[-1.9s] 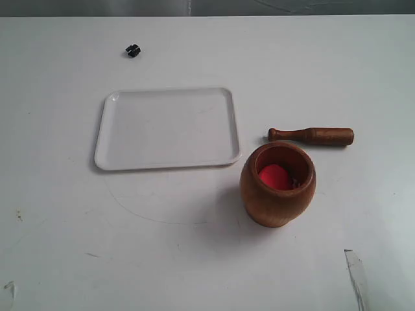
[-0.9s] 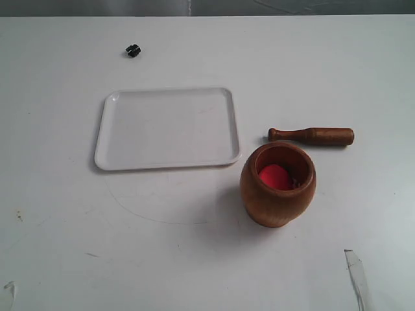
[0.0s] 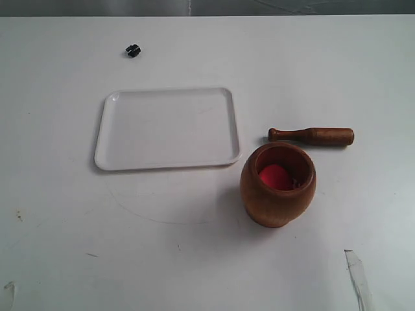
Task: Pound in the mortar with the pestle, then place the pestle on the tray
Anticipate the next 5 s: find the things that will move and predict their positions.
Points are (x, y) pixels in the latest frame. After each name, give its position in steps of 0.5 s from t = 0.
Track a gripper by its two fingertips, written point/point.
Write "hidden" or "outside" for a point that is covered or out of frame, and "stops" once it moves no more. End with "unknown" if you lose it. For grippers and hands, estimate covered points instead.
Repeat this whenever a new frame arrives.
brown wooden pestle: (312, 136) (312, 136) (312, 136) (312, 136) (312, 136) (312, 136) (312, 136) (312, 136) (314, 141) (287, 41) (345, 44)
robot's right gripper: outside (330, 49)/(330, 49) (285, 107)/(290, 88) (289, 148)/(289, 126) (286, 154)/(285, 132) (289, 148)/(289, 147) (285, 101)/(285, 101) (296, 147)/(298, 119) (293, 149)/(293, 137) (265, 35)/(273, 20) outside

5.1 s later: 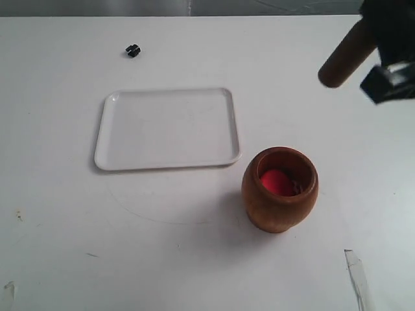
brown wooden pestle: (357, 44) (324, 81) (292, 118) (281, 130) (306, 146) (296, 149) (309, 128) (300, 142) (289, 132) (290, 97) (290, 62)
robot's right gripper: (368, 0)/outside (303, 106)/(319, 94) (267, 129)/(280, 119) (266, 100)/(280, 86) (297, 131)/(312, 118) (284, 136)/(298, 124) (273, 146)/(286, 135) (295, 117)/(310, 104) (280, 136)/(294, 124) (277, 140)/(290, 130) (274, 66)/(290, 53)

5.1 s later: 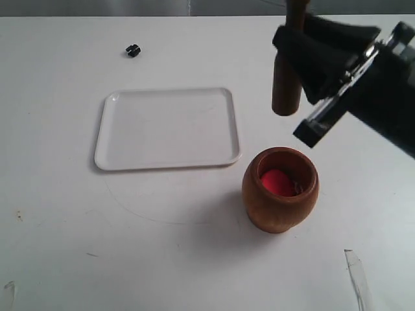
brown wooden pestle: (290, 55) (253, 28) (271, 3) (198, 81) (198, 119) (198, 125) (193, 130) stops
robot's right gripper: (277, 27)/(295, 13) outside outside (175, 84)/(180, 71) (178, 124)/(181, 113) (179, 130)/(182, 114) (165, 111)/(174, 80) (156, 30)/(165, 12) outside outside outside

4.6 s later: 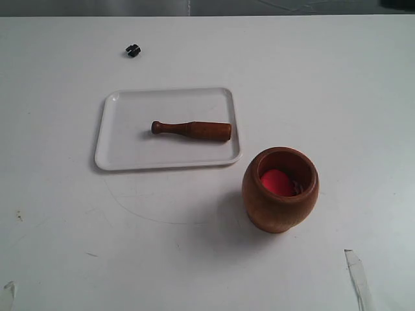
robot's right gripper: outside outside outside outside (404, 177)/(404, 177) (392, 190)/(392, 190) (383, 207)/(383, 207) outside outside outside outside

